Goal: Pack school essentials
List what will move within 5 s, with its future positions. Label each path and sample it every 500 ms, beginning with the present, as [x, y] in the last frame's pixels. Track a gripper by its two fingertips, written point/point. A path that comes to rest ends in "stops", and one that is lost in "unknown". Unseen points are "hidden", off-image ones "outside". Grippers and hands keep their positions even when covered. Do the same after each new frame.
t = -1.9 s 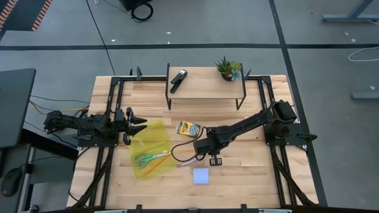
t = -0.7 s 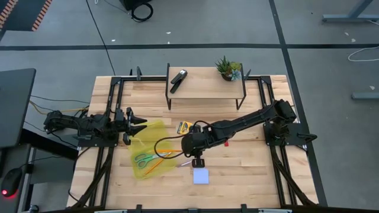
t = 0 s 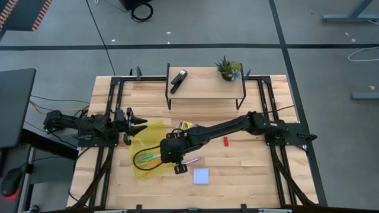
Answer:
orange pencil: [156, 162] [153, 163] [157, 166] stops
robot's right gripper: [169, 160]/[169, 158] [167, 161]/[167, 159] [170, 162]/[169, 161] [172, 161]/[171, 158] [170, 160]/[169, 157] [178, 154]/[177, 151] [194, 165]/[193, 160] [200, 163]/[198, 157] [201, 162]/[200, 158] [201, 160]/[200, 158] [197, 156]/[197, 154]

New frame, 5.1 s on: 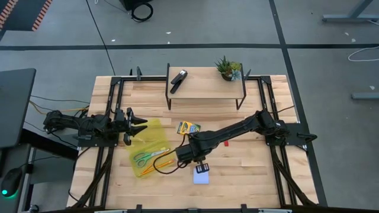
purple pen: hidden [171, 160] [162, 158] [152, 147] [153, 157] [158, 160] [160, 160] [160, 161] stops
robot's right gripper: [196, 156]/[196, 154] [181, 159]/[180, 158] [170, 158]/[169, 156] [160, 147]/[160, 145] [161, 158]/[161, 157] [168, 158]/[167, 156] [170, 159]/[169, 156] [169, 149]/[168, 145] [185, 139]/[184, 133] [180, 145]/[181, 138] [164, 152]/[164, 145]

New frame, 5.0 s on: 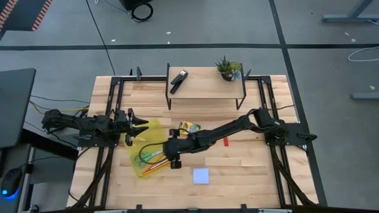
orange pencil: [159, 167] [159, 167] [159, 167] [157, 168] [153, 174] stops
purple pen: [160, 164] [160, 164] [160, 164] [159, 164] [155, 171] stops
robot's right gripper: [164, 152]/[164, 145] [160, 140]/[159, 134] [163, 142]/[162, 136] [165, 144]/[164, 138] [166, 152]/[166, 146] [162, 149]/[163, 143] [171, 135]/[171, 130] [187, 127]/[189, 121] [194, 129]/[198, 120] [187, 129]/[190, 120] [184, 129]/[187, 118]

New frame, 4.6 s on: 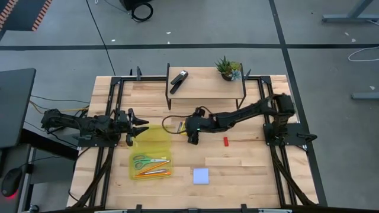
yellow crayon box: [189, 130] [189, 130] [189, 130] [189, 130] [189, 130] [190, 130] [188, 131] [177, 137] [165, 143] [156, 152] [156, 160]
robot's right gripper: [185, 130]/[188, 120] [184, 128]/[188, 117] [187, 131]/[191, 117] [188, 133]/[193, 120] [192, 136]/[196, 123] [193, 137]/[196, 125] [193, 137]/[195, 125] [183, 144]/[184, 132] [172, 152]/[172, 138] [162, 163]/[161, 150] [160, 168]/[158, 155]

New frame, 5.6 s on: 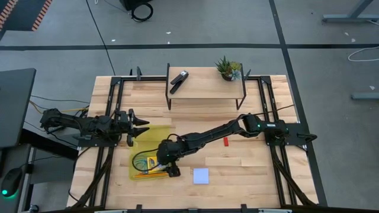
robot's right gripper: [163, 171]/[161, 158] [164, 171]/[161, 158] [164, 171]/[161, 157] [164, 171]/[161, 155] [165, 167]/[162, 151] [184, 156]/[184, 141] [204, 148]/[207, 136] [220, 142]/[230, 133] [221, 145]/[231, 137] stops

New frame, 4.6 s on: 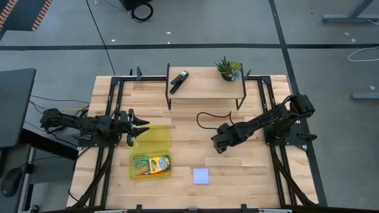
small red eraser: hidden hidden hidden hidden hidden [198, 142] [186, 147] [162, 164] hidden hidden hidden
robot's right gripper: [222, 145]/[232, 138] [223, 144]/[232, 139] [225, 144]/[230, 140] [226, 143]/[228, 142] [226, 143]/[227, 142] [206, 144]/[207, 142] [186, 146]/[187, 144] [163, 168]/[163, 165] [160, 176]/[160, 174] [165, 173]/[165, 171] [167, 174]/[166, 172]

